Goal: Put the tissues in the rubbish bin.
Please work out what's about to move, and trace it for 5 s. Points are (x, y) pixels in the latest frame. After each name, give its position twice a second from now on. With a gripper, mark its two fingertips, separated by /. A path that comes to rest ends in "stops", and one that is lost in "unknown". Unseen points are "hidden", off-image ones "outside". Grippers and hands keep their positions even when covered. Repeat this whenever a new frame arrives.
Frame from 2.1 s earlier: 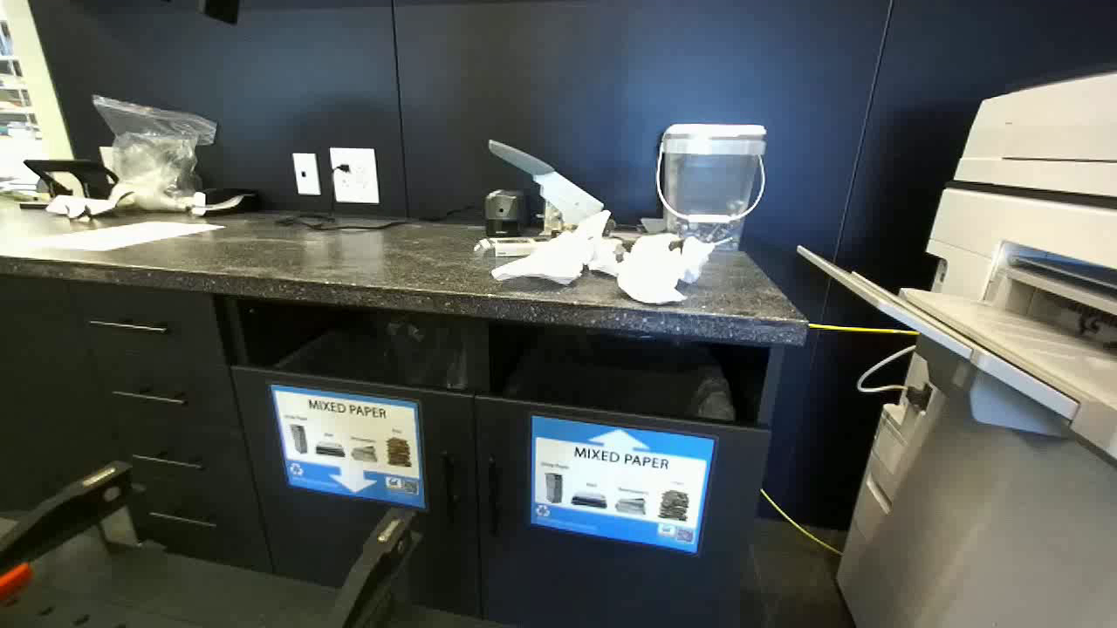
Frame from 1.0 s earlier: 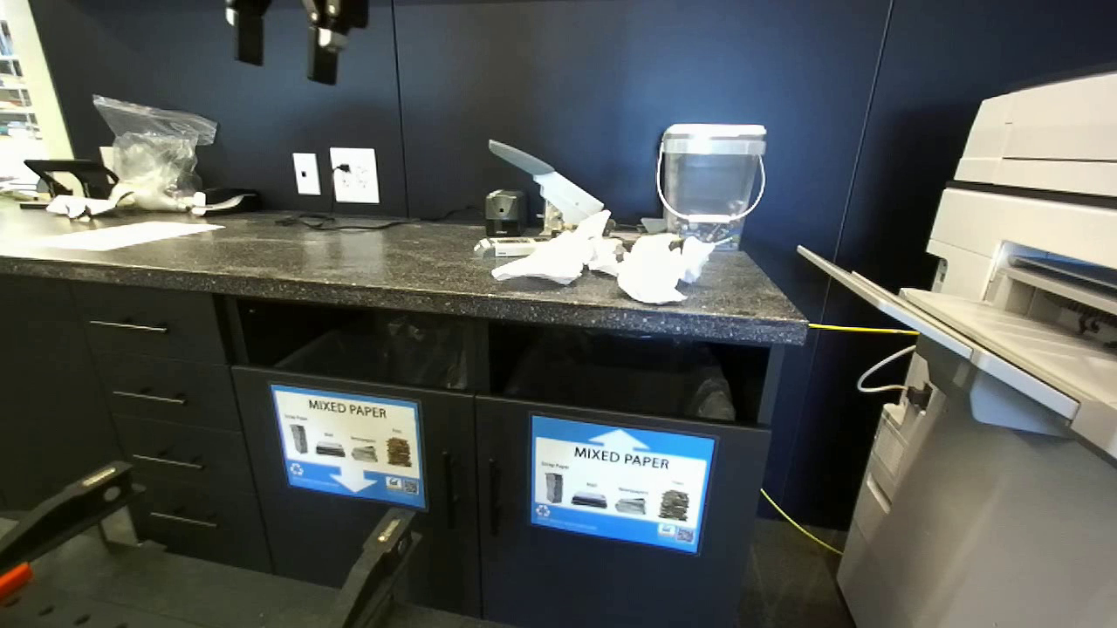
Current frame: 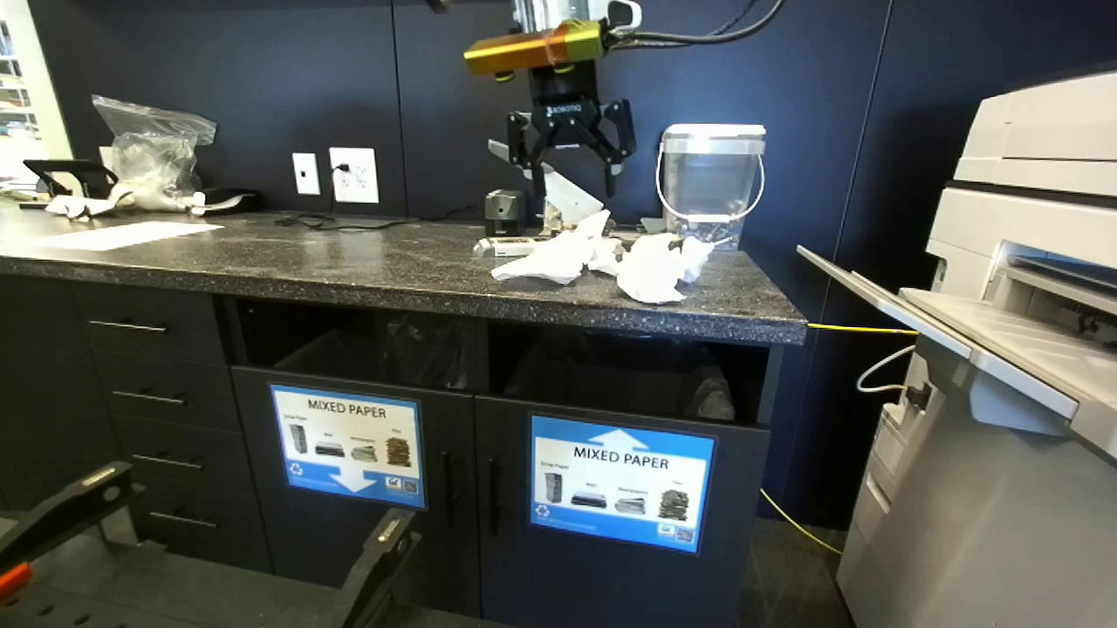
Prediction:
crumpled white tissue: (651, 270) (651, 270) (652, 270) (653, 270) (653, 272) (653, 272) (654, 273) (656, 274) (658, 275) (645, 286) (615, 309)
gripper: (610, 193)/(544, 197) (662, 233)/(598, 238) (688, 256)/(626, 261) (692, 267)/(630, 269) (688, 280)/(627, 278) (686, 283)/(624, 281) (688, 284)/(627, 281) (676, 291)/(640, 289) (664, 291)/(652, 290) (662, 293)/(651, 292) (653, 303)/(642, 302)

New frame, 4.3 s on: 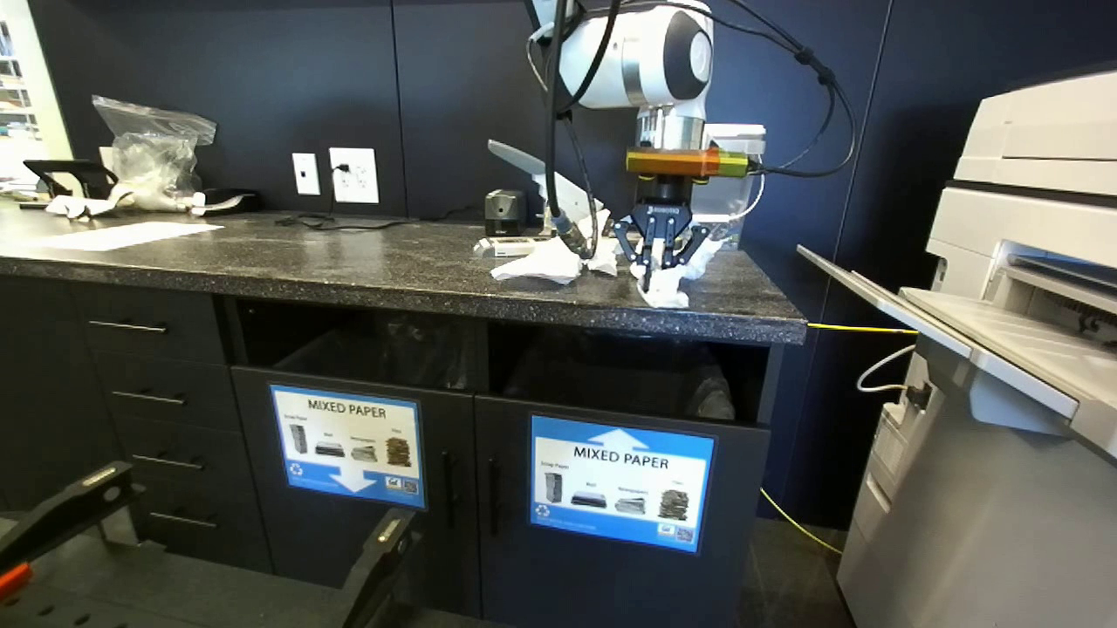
crumpled white tissue: (660, 276) (629, 299) (599, 322) (560, 348) (530, 386) (544, 408) hidden hidden hidden hidden hidden
gripper: (662, 292)/(652, 291) (660, 296)/(649, 295) (632, 315)/(621, 314) (560, 352)/(548, 351) (524, 386)/(512, 385) (538, 402)/(527, 402) (568, 393)/(557, 390) (586, 386)/(577, 381) (596, 389)/(588, 383) (595, 385)/(589, 379) (599, 387)/(581, 371)

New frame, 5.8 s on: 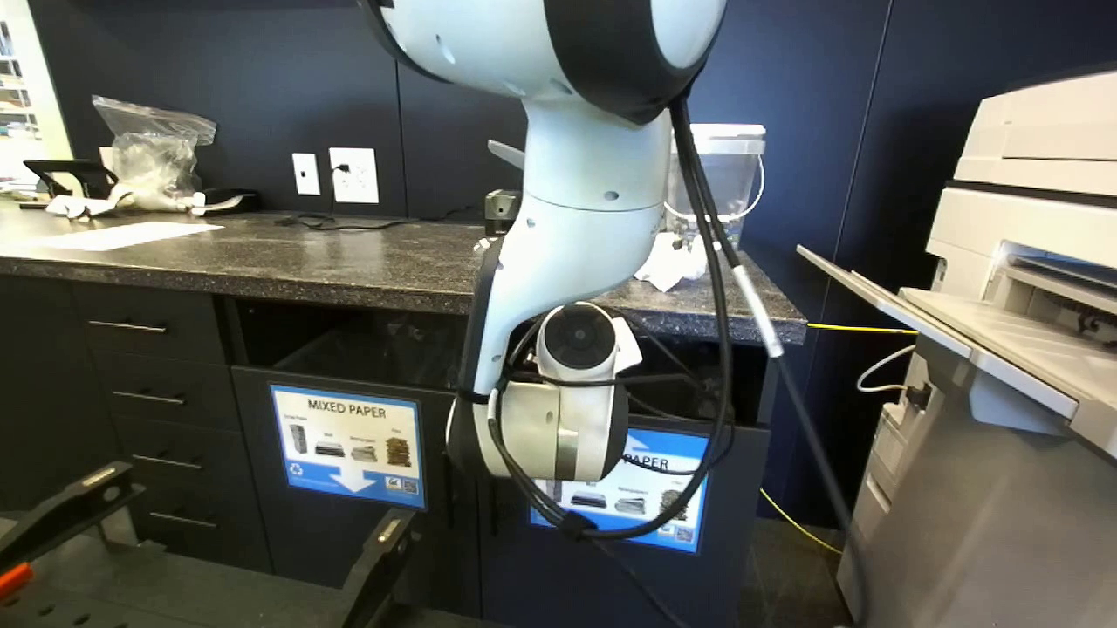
gripper: (589, 393)/(542, 373) (596, 373)/(544, 364) (598, 369)/(542, 363) (562, 357)/(496, 356) (553, 240)/(492, 231) (586, 213)/(535, 194) (587, 237)/(546, 222) (568, 254)/(534, 241) (579, 266)/(546, 255) (582, 267)/(549, 257) (576, 269)/(557, 263)

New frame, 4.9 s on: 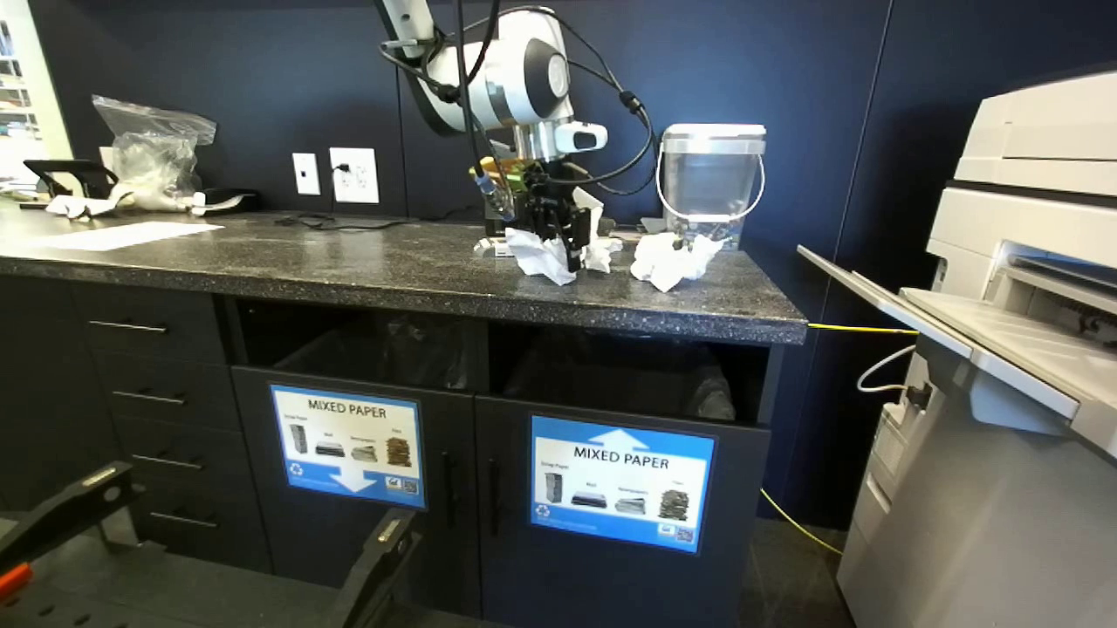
crumpled white tissue: (545, 255) (545, 260) (546, 262) (552, 268) (562, 290) (560, 334) (558, 370) (557, 395) (558, 408) hidden hidden
gripper: (577, 269)/(556, 262) (569, 270)/(564, 268) (565, 277)/(558, 276) (577, 279)/(568, 278) (589, 302)/(577, 300) (584, 347)/(571, 345) (581, 383)/(567, 380) (585, 394)/(574, 388) (592, 425)/(583, 416) (596, 399)/(591, 391) (590, 388)/(586, 380)

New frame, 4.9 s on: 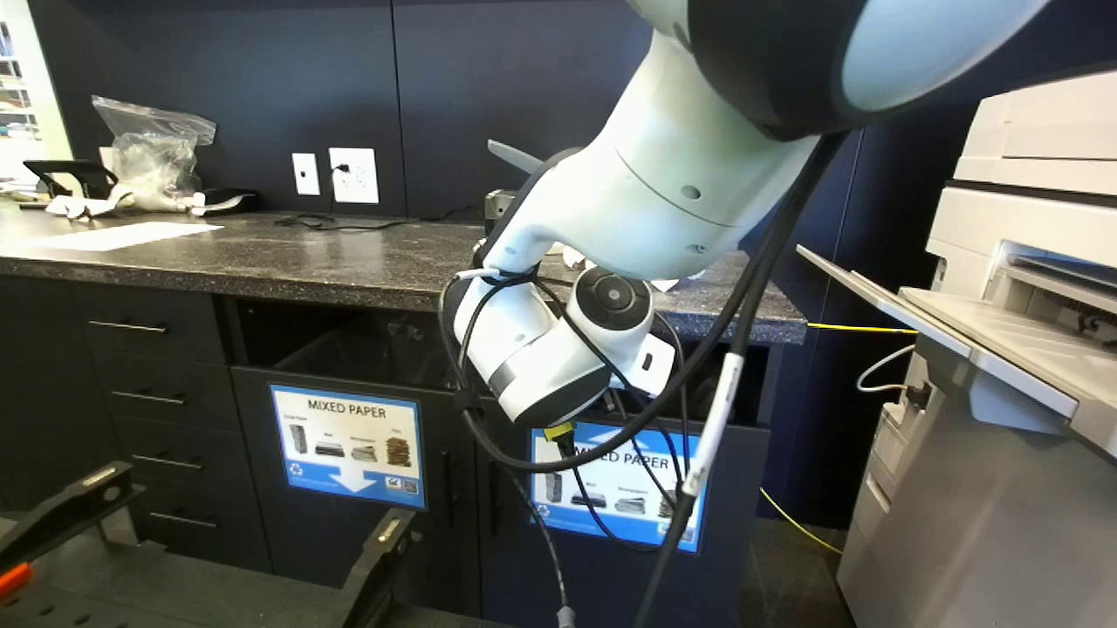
gripper: (592, 387)/(588, 378) (578, 385)/(574, 377) (546, 372)/(539, 365) (555, 365)/(547, 359) (572, 370)/(561, 364) (593, 384)/(557, 368) (614, 376)/(568, 360) (627, 384)/(576, 373) (623, 389)/(564, 384) (627, 334)/(558, 335) (637, 228)/(572, 224)

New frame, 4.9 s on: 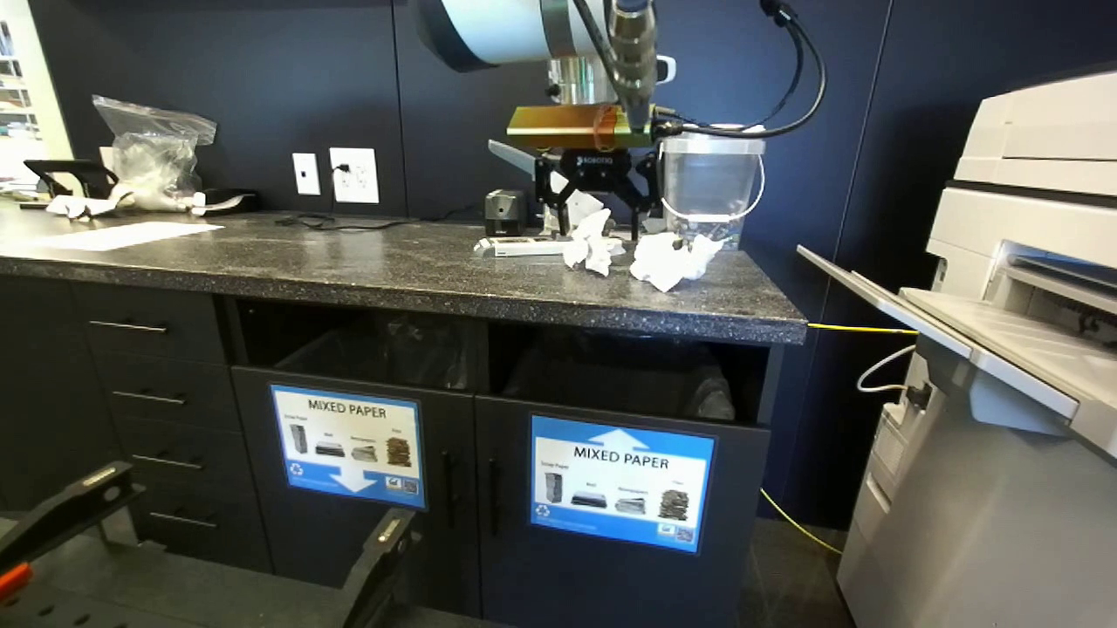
gripper: (634, 237)/(568, 234) (653, 199)/(594, 190) (675, 207)/(622, 198) (685, 239)/(635, 233) (693, 254)/(645, 248) (701, 263)/(654, 256) (706, 275)/(659, 268) (704, 275)/(659, 266) (693, 275)/(665, 269) (680, 273)/(675, 271) (675, 277)/(669, 276)

